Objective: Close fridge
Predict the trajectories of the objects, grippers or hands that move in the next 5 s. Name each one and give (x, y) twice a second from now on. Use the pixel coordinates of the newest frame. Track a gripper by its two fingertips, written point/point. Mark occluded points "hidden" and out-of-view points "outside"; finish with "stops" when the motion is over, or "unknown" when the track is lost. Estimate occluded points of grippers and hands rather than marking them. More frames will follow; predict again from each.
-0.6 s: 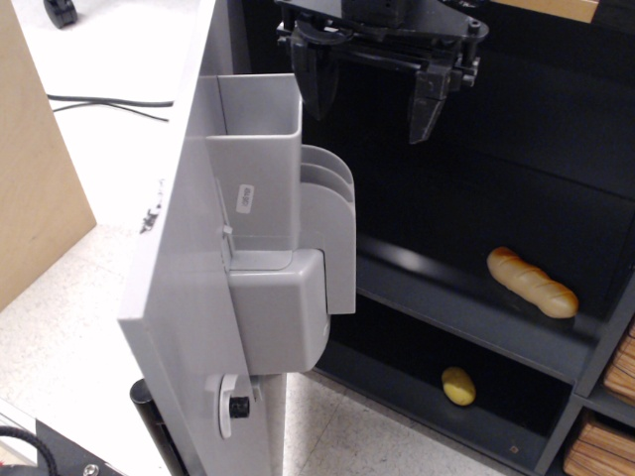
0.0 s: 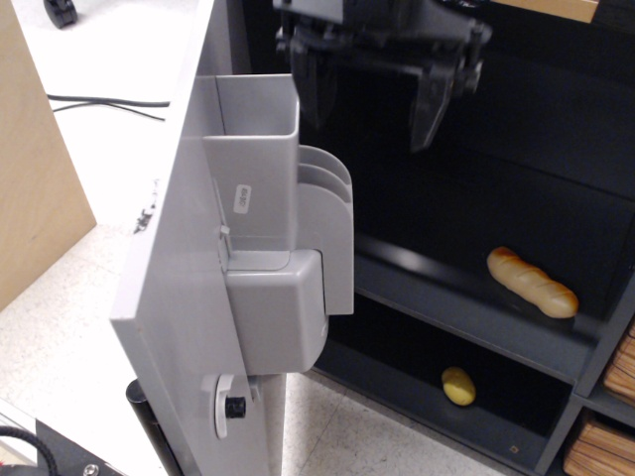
grey toy fridge door: (225, 248) (240, 248) (255, 248) (270, 248) (313, 248) (364, 248) (415, 248) (415, 234) (415, 220) (418, 209) (421, 202)
black robot gripper: (317, 129)/(418, 152) (277, 153)/(385, 172) (237, 177)/(353, 193) (197, 201)/(320, 213) (208, 189)/(329, 201) (231, 168)/(347, 181) (254, 148)/(366, 162) (334, 173)/(438, 190) (414, 198)/(509, 219) (456, 185)/(548, 204) (482, 181)/(571, 199)

